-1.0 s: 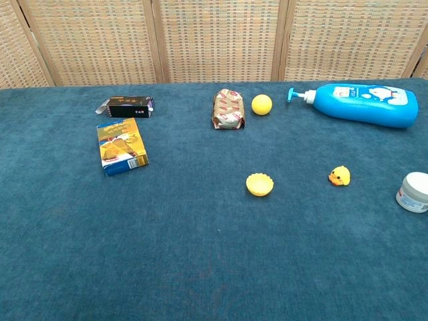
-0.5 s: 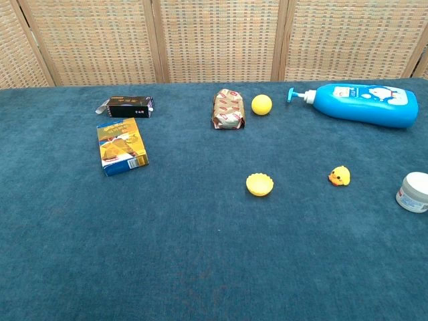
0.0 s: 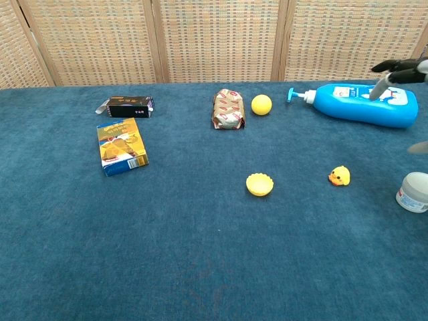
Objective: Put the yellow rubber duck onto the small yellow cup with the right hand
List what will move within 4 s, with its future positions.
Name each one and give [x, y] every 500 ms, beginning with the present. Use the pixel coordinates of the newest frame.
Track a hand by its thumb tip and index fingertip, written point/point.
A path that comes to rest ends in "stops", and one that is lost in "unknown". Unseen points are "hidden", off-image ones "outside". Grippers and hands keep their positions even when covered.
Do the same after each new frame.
yellow rubber duck: [340, 176] [340, 176] [340, 176] [339, 176] [327, 175] [284, 169] [261, 179] stops
right robot hand: [409, 150]/[372, 98] [361, 171]/[342, 144] [346, 181]/[329, 159] [348, 182]/[335, 165] [335, 181]/[324, 164] [293, 175]/[280, 158] [272, 182]/[257, 163] [289, 171]/[257, 126] outside

